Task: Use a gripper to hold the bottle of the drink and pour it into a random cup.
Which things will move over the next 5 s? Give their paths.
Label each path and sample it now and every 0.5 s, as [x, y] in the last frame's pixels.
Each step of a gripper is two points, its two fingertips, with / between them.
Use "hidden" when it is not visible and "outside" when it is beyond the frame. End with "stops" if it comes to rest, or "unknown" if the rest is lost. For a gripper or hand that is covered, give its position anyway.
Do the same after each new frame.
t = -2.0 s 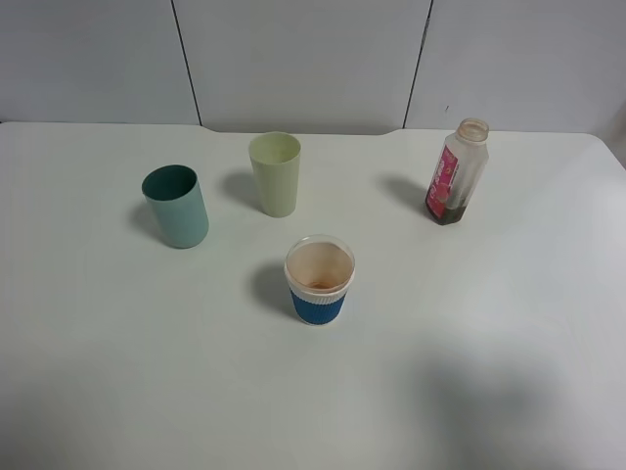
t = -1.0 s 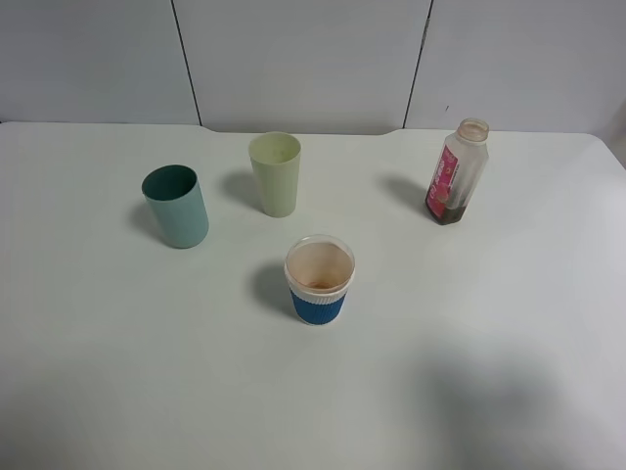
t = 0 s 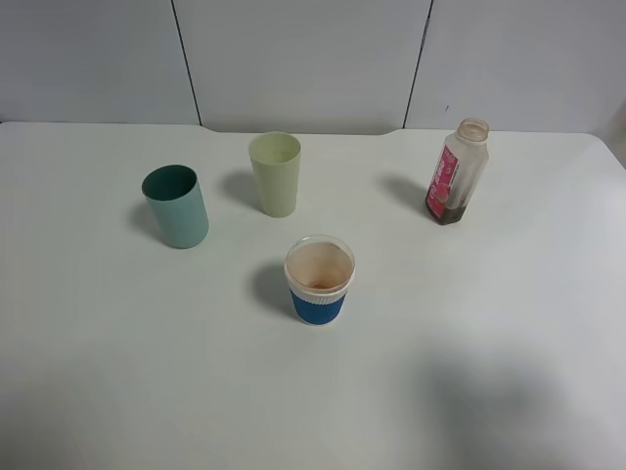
black robot gripper: outside outside outside outside [551, 204]/[565, 182] [508, 217]/[523, 196] [474, 220]/[488, 203] [449, 201]/[468, 188] [440, 186]/[468, 174] [435, 187]/[473, 175] [449, 179]/[476, 172]

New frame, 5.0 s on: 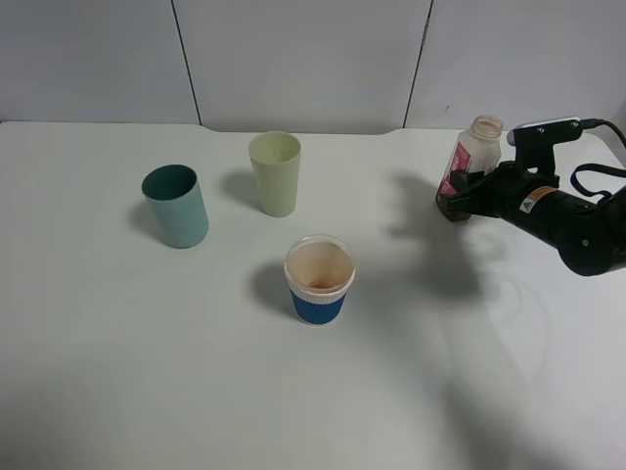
clear drink bottle with pink label: [468, 170] [466, 171] [465, 157] [463, 144] [468, 120] [426, 145] [406, 163] [391, 179] [373, 168] [363, 163] [360, 170]
black robot gripper: [450, 178]/[476, 171] [448, 178]/[474, 171] [445, 166]/[473, 158] [443, 154]/[473, 145] [445, 135]/[477, 125] [408, 163]/[442, 146] [390, 181]/[422, 159] [378, 196]/[404, 171] [364, 184]/[387, 159] [358, 181]/[378, 154] [356, 190]/[376, 160]

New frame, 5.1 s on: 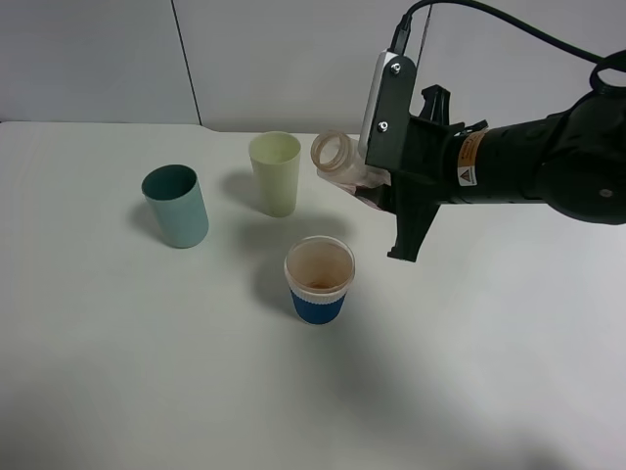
clear drink bottle with pink label: [359, 172] [359, 175] [360, 169] [363, 163] [362, 163] [355, 159] [351, 161] [343, 165] stops
black robot gripper: [355, 192]/[376, 162] [355, 198]/[373, 163] [361, 195]/[369, 155] [371, 184]/[368, 145] [374, 179]/[365, 140] [369, 173]/[358, 134] [367, 171]/[351, 134] [363, 169]/[339, 139] [362, 168]/[330, 146] stops

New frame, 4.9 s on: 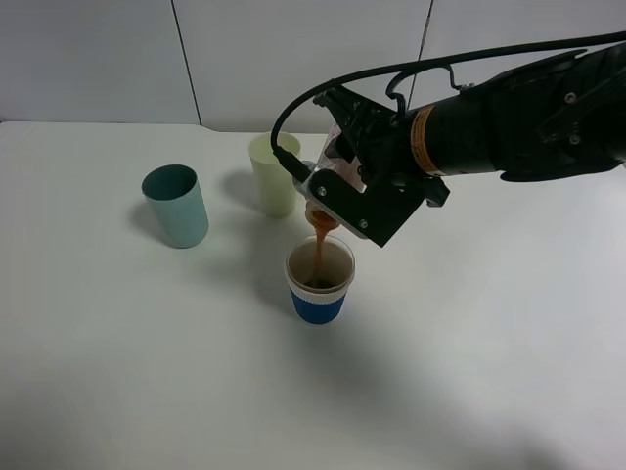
clear drink bottle with pink label: [342, 166] [344, 165] [346, 165] [347, 164] [347, 163] [345, 161] [346, 161] [341, 163] [327, 167] [322, 159] [318, 154]
black robot gripper: [364, 164]/[327, 149] [366, 162]/[330, 149] [367, 160]/[330, 147] [369, 158]/[331, 146] [369, 156]/[330, 145] [366, 155]/[325, 146] [367, 154]/[326, 144] [362, 155]/[320, 147] [350, 159]/[308, 155] [346, 153]/[304, 149] [342, 152]/[301, 145]

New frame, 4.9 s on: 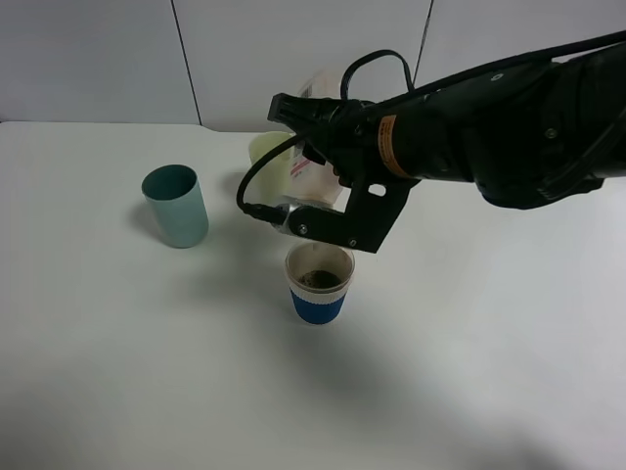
clear drink bottle with pink label: [318, 153] [324, 150] [348, 111] [424, 62] [472, 50] [458, 82] [440, 118] [434, 126] [428, 135] [424, 152] [433, 169]
black robot gripper: [342, 148]/[301, 145] [342, 158]/[314, 134] [350, 137]/[364, 99] [403, 79]/[440, 60] [445, 62]/[481, 53] [434, 93]/[467, 85] [418, 128]/[449, 120] [413, 135]/[443, 128] [407, 144]/[437, 137] [404, 161]/[432, 155] [415, 178]/[442, 170]

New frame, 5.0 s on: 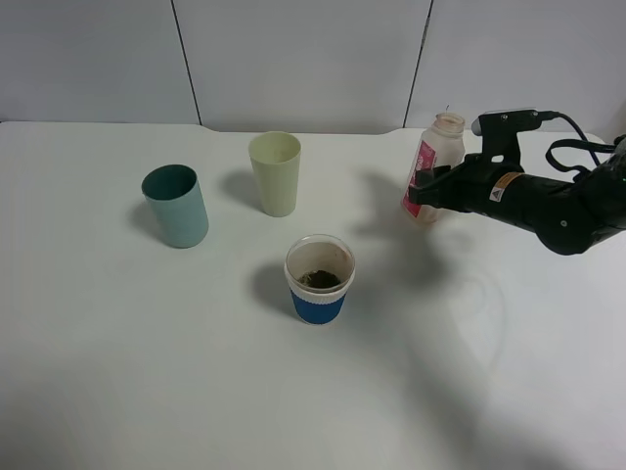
black robot gripper: [415, 178]/[442, 170] [415, 181]/[443, 170] [407, 184]/[451, 169] [396, 181]/[460, 160] [410, 140]/[473, 121] [474, 40]/[527, 26] [560, 10]/[611, 0] outside outside outside outside

